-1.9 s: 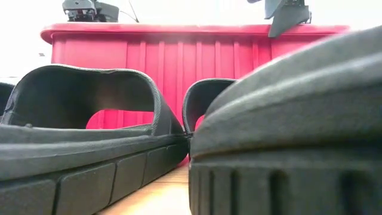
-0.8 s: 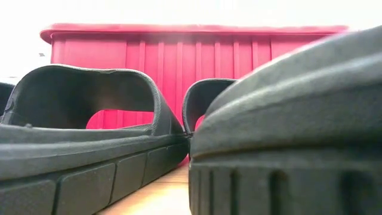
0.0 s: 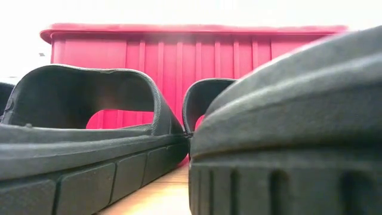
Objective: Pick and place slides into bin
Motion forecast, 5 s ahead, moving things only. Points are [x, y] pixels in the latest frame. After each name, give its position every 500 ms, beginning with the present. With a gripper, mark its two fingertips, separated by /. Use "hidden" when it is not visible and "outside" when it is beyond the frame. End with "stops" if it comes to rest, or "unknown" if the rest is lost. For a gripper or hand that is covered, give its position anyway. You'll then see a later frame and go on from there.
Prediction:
right gripper: outside outside outside outside outside outside [211, 26]/[221, 18] [203, 24]/[215, 17] [202, 34]/[217, 25] [225, 60]/[234, 47] [242, 92]/[236, 81]

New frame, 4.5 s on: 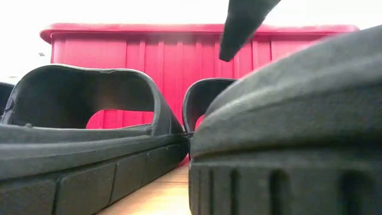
black slide sandal: [288, 131] [288, 131] [282, 130] [274, 129] [278, 125] [290, 122] [271, 99] [220, 33] [154, 6] hidden [176, 3]
right gripper: [225, 60]/[234, 47] [242, 92]/[236, 81] [241, 101]/[233, 93] [235, 104]/[228, 99] [232, 111]/[227, 106] [233, 115]/[231, 108] [235, 112]/[233, 106] outside outside outside outside

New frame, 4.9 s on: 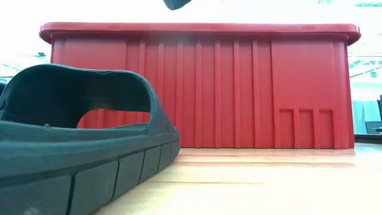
right gripper: outside [217, 53]/[221, 54] [209, 69]/[213, 70] [206, 90]/[209, 91] [205, 104]/[208, 105] [207, 110]/[211, 111] [211, 102]/[215, 105] [213, 98]/[218, 101] [217, 90]/[221, 92] [219, 106]/[224, 109] [221, 106]/[226, 109]

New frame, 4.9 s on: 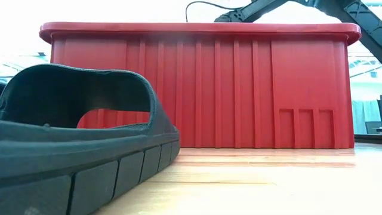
black slide sandal: [82, 140] [82, 140] [82, 140] [82, 140] [82, 140] [82, 140] [82, 140] [82, 140] [82, 124] [83, 98] [84, 72]
left gripper: outside outside outside outside outside outside outside [116, 74]/[124, 96] [118, 60]/[127, 78] [122, 36]/[131, 49] [127, 12]/[135, 19]

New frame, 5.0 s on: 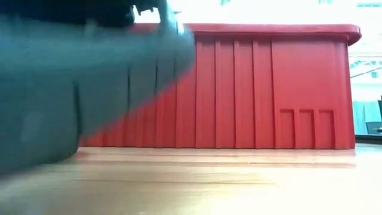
black slide sandal: [84, 72] hidden hidden hidden hidden [162, 11] [169, 11] [175, 11] [174, 11] [177, 11] [189, 11]

